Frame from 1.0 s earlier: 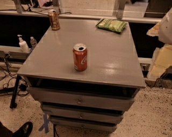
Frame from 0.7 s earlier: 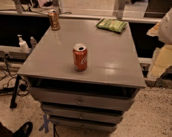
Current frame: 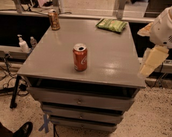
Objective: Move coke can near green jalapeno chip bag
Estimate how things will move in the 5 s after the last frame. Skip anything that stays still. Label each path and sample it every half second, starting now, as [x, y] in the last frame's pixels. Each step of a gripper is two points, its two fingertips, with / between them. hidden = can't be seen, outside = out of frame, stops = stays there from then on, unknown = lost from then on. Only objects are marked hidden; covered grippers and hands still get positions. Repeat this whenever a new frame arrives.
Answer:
red coke can: [80, 57] [80, 57] [80, 57] [80, 57] [80, 57] [80, 57] [80, 57] [80, 56] [79, 55] [84, 50] [89, 44]
robot gripper: [141, 76]/[138, 33] [130, 76]/[129, 35] [118, 76]/[120, 37] [108, 74]/[112, 38] [98, 71]/[106, 39] [89, 67]/[100, 40] [81, 66]/[95, 43] [77, 62]/[88, 46] [74, 59]/[82, 49] [79, 53]/[87, 44] [84, 48]/[92, 38]

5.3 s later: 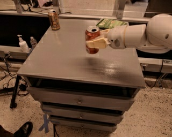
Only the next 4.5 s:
red coke can: [92, 40] [102, 33] [113, 26] [122, 25] [126, 26] [126, 27] [123, 27] [122, 27] [122, 27] [121, 28]
robot gripper: [87, 44]/[96, 33] [96, 37]/[104, 28] [107, 30]/[115, 21] [117, 27]/[123, 21] [121, 27]/[126, 22] [120, 28]/[126, 23] [118, 28]/[124, 23] [117, 27]/[123, 23] [116, 28]/[124, 22] [116, 30]/[125, 21]

